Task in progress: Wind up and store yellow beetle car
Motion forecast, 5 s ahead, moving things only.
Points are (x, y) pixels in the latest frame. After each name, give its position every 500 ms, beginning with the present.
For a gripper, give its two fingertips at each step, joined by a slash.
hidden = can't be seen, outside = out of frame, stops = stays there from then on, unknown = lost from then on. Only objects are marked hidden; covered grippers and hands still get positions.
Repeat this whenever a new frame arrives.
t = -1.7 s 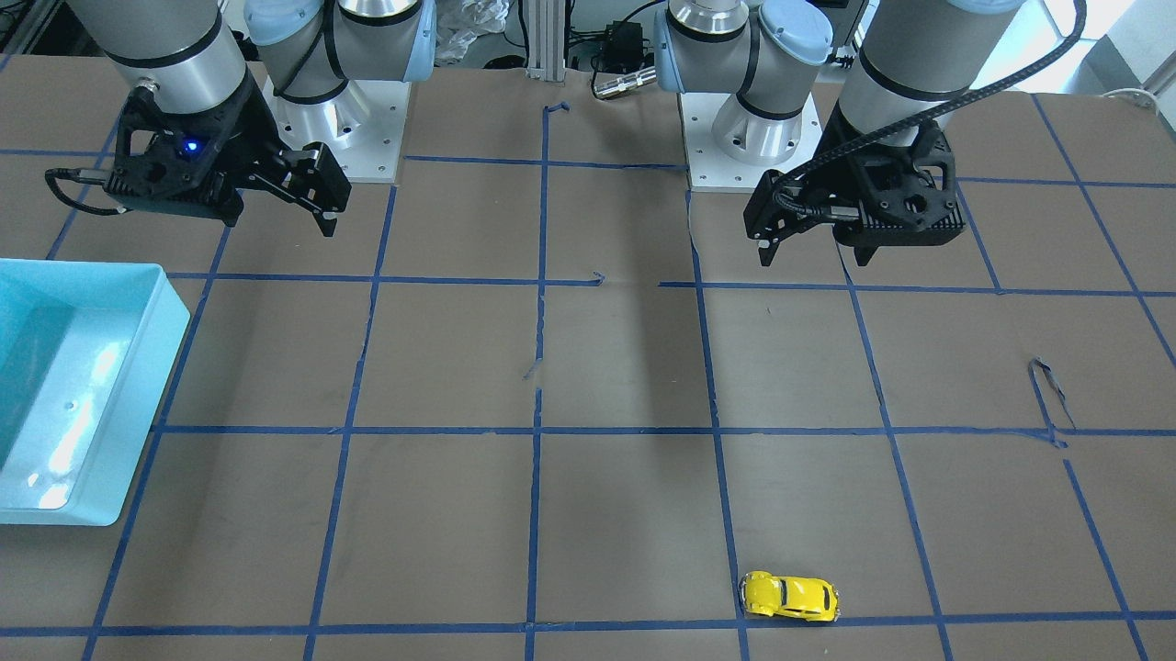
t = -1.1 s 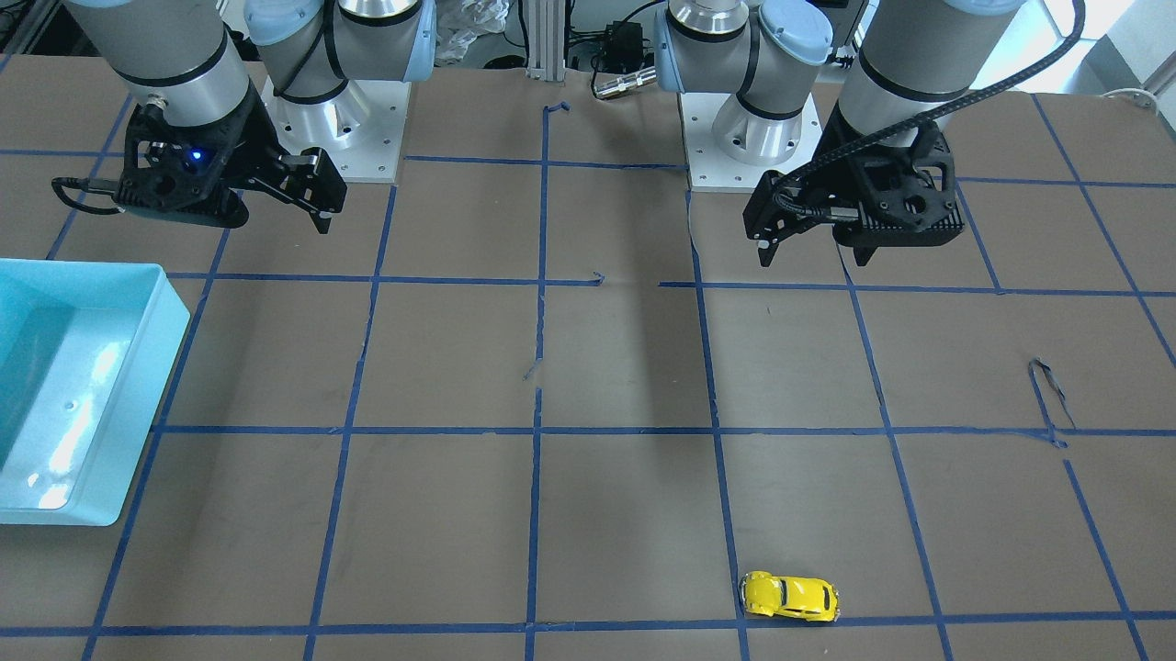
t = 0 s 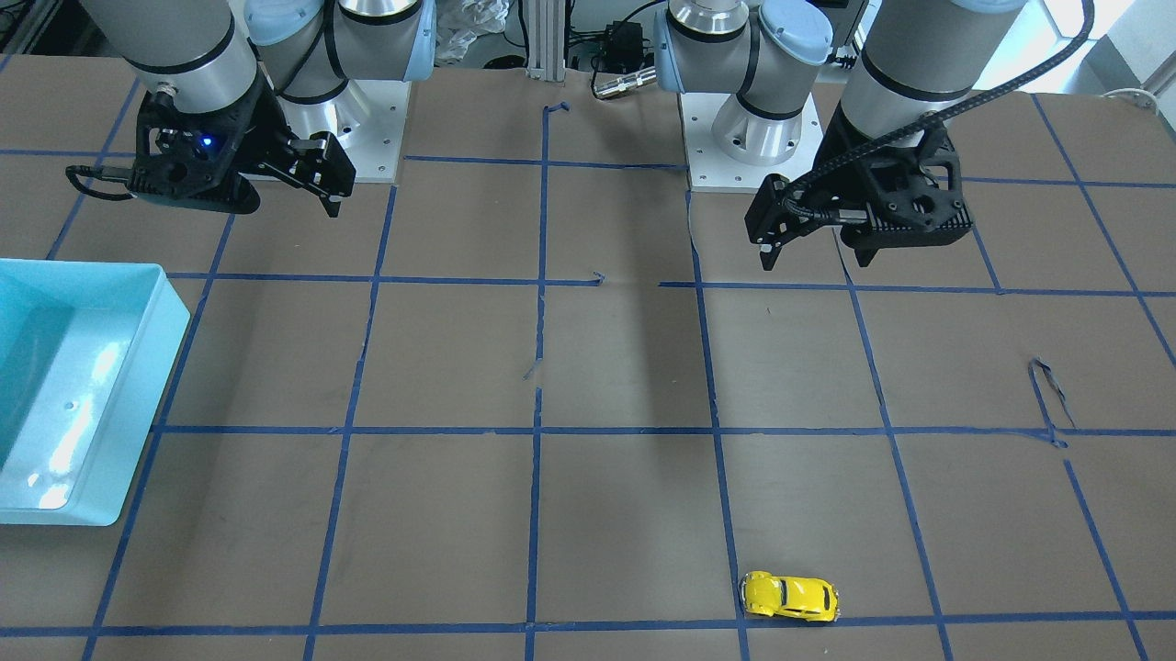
robot's left gripper: (853, 262)/(767, 266) (852, 263)/(766, 266) (852, 263)/(766, 266) (854, 268)/(768, 271) (862, 322)/(772, 311) (835, 396)/(764, 350) (848, 465)/(801, 401) (846, 565)/(816, 489) (824, 641)/(802, 559) (801, 646)/(785, 566) (804, 638)/(788, 568)
robot's right gripper: (334, 205)/(247, 196) (327, 205)/(238, 197) (321, 217)/(230, 208) (323, 223)/(233, 215) (320, 229)/(229, 221) (324, 228)/(233, 220) (323, 223)/(232, 216) (332, 223)/(241, 217) (353, 226)/(265, 225) (350, 230)/(262, 228) (340, 238)/(251, 234)

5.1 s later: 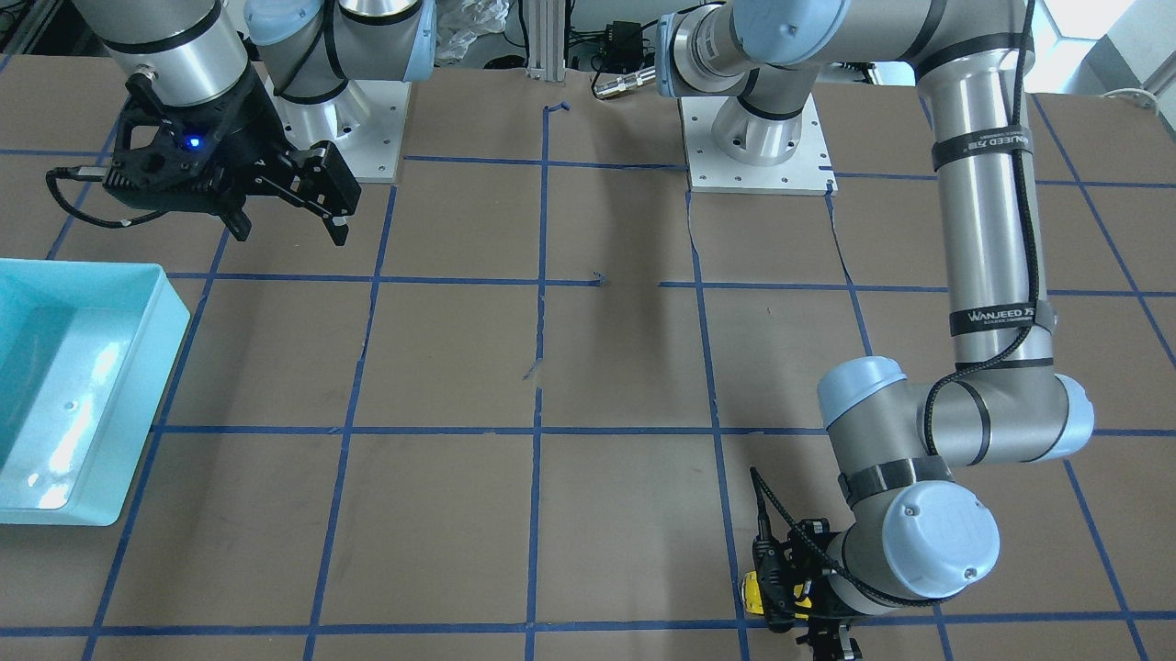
yellow beetle car: (790, 597) (790, 597) (790, 597) (790, 597) (792, 597) (795, 598) (799, 599) (808, 599) (818, 599) (831, 598) (849, 596)
robot's left gripper: (802, 636)/(788, 569) (796, 625)/(786, 574) (792, 616)/(785, 581) (792, 615)/(785, 580) (793, 613)/(787, 578) (795, 613)/(790, 578) (800, 614)/(795, 579) (806, 615)/(801, 580) (815, 616)/(810, 580) (837, 615)/(831, 580) (849, 612)/(843, 577)
robot's right gripper: (338, 246)/(250, 242) (335, 291)/(247, 286) (338, 298)/(252, 294) (330, 277)/(242, 273) (332, 294)/(243, 290) (338, 328)/(251, 324) (339, 332)/(253, 327) (317, 323)/(227, 317) (301, 260)/(205, 251) (314, 243)/(219, 236) (325, 230)/(233, 223)

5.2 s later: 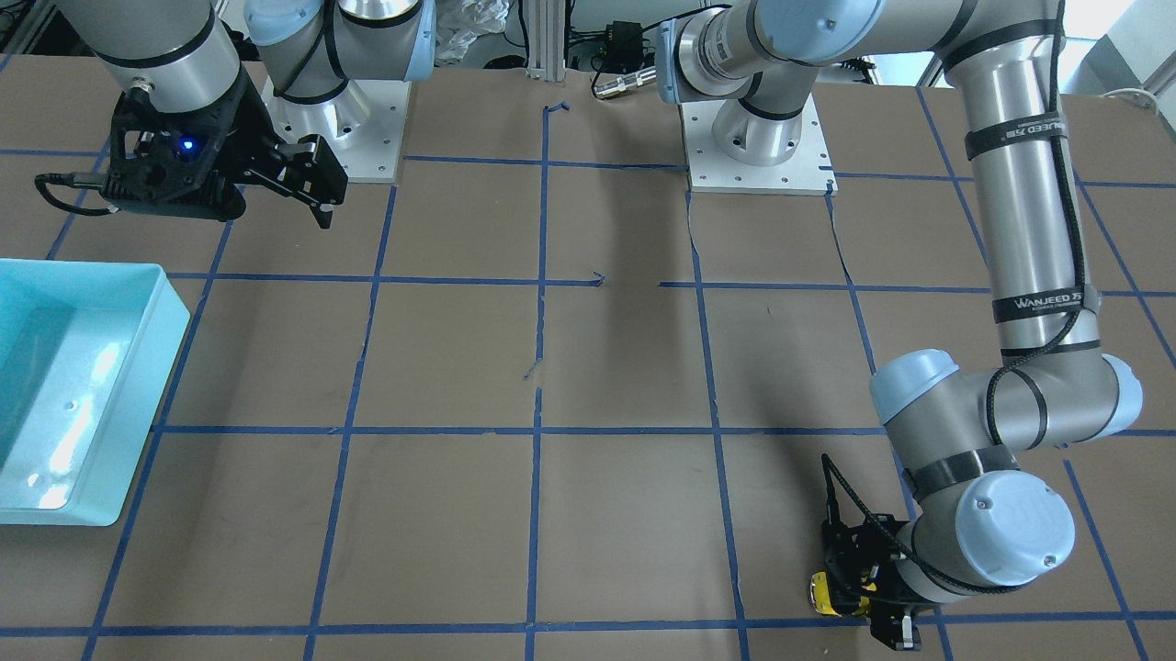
yellow beetle car: (858, 595) (873, 593) (884, 593) (847, 589) (660, 570) (470, 552) (199, 527) (171, 525) (164, 525) stops
robot's left gripper: (860, 610)/(854, 576) (876, 609)/(870, 575) (893, 609)/(886, 574) (894, 612)/(886, 571) (906, 631)/(890, 554) (911, 631)/(890, 552) (911, 610)/(863, 535) (916, 576)/(832, 533) (930, 496)/(837, 479) (918, 368)/(824, 353) (878, 284)/(792, 274)
robot's right gripper: (324, 220)/(232, 214) (322, 215)/(229, 209) (323, 214)/(230, 211) (322, 214)/(229, 210) (322, 214)/(229, 211) (323, 216)/(230, 212) (321, 218)/(228, 214) (319, 220)/(226, 216) (304, 243)/(207, 258) (252, 325)/(163, 370) (195, 417)/(116, 476)

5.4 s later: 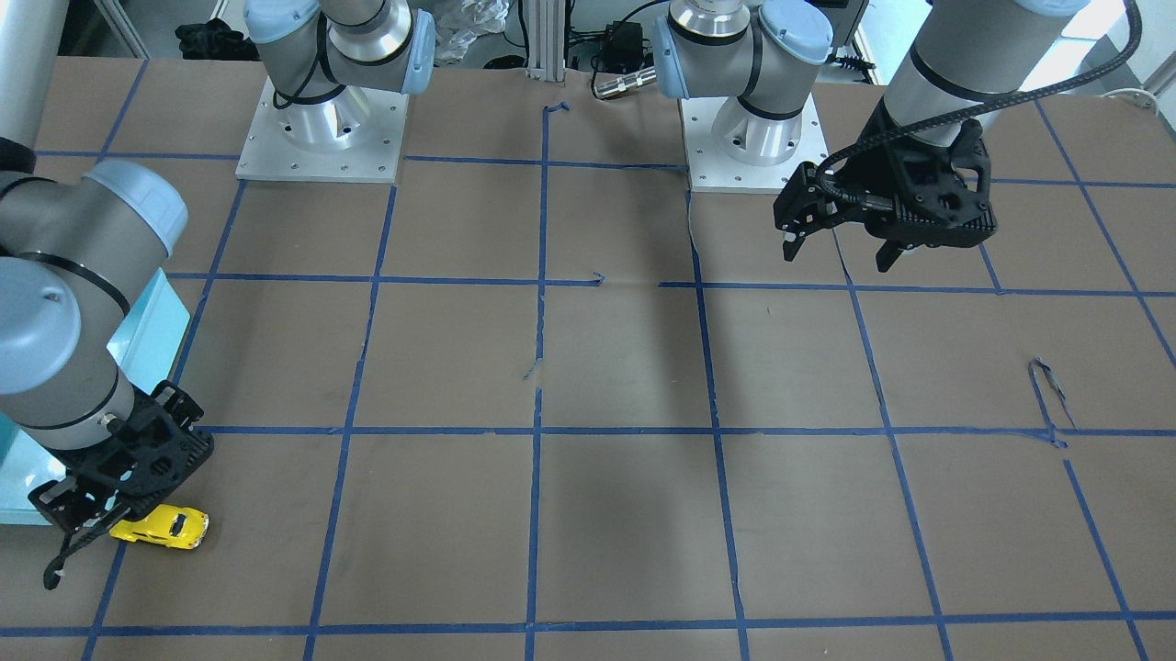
yellow beetle car: (160, 525) (160, 525) (161, 524) (164, 523) (156, 520) (131, 516) (108, 503) (85, 457) (62, 411) (43, 374) (50, 383)
robot's left gripper: (870, 261)/(786, 251) (850, 258)/(765, 249) (830, 261)/(744, 252) stops
robot's right gripper: (182, 458)/(116, 524) (184, 474)/(127, 540) (182, 476)/(130, 542) (189, 487)/(152, 536) (181, 497)/(155, 529) (171, 502)/(140, 536) (118, 488)/(85, 525) (8, 423)/outside (21, 374)/(4, 410) (44, 360)/(31, 394) (57, 372)/(42, 404)

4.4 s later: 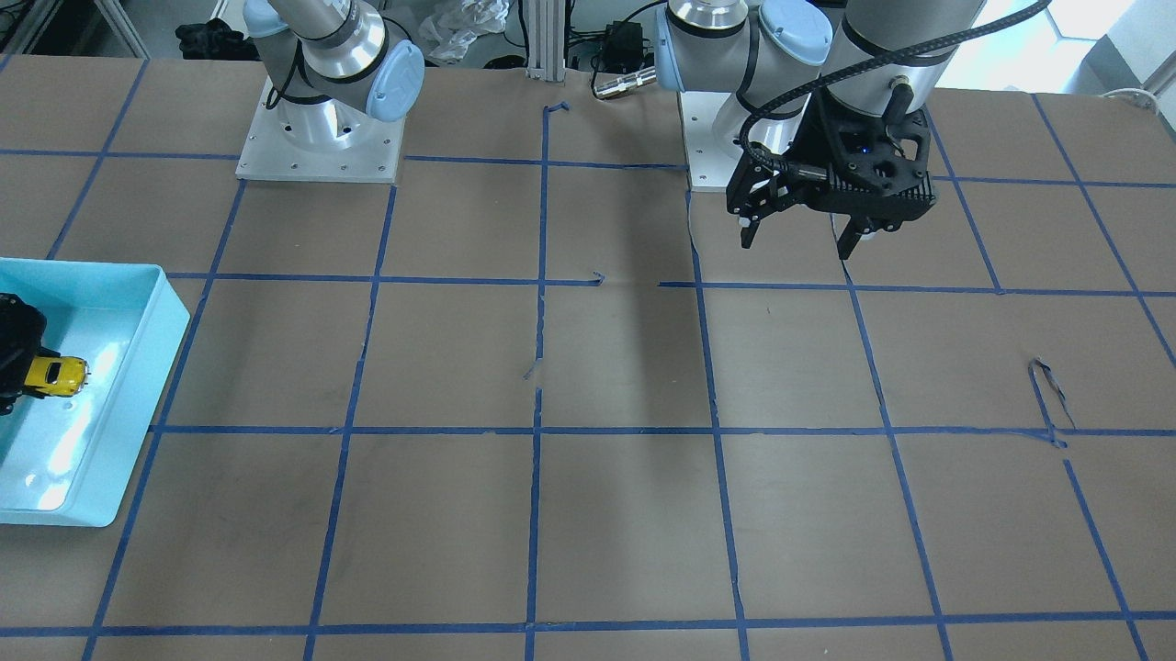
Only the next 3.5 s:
yellow beetle car: (42, 373) (49, 382) (54, 391) (55, 401) stops
robot's right gripper: (47, 359)/(34, 393) (54, 372)/(40, 404) (65, 370)/(44, 413) (42, 345)/(2, 412) (28, 300)/outside (117, 278)/(27, 294) (242, 267)/(152, 269) (301, 228)/(212, 223)

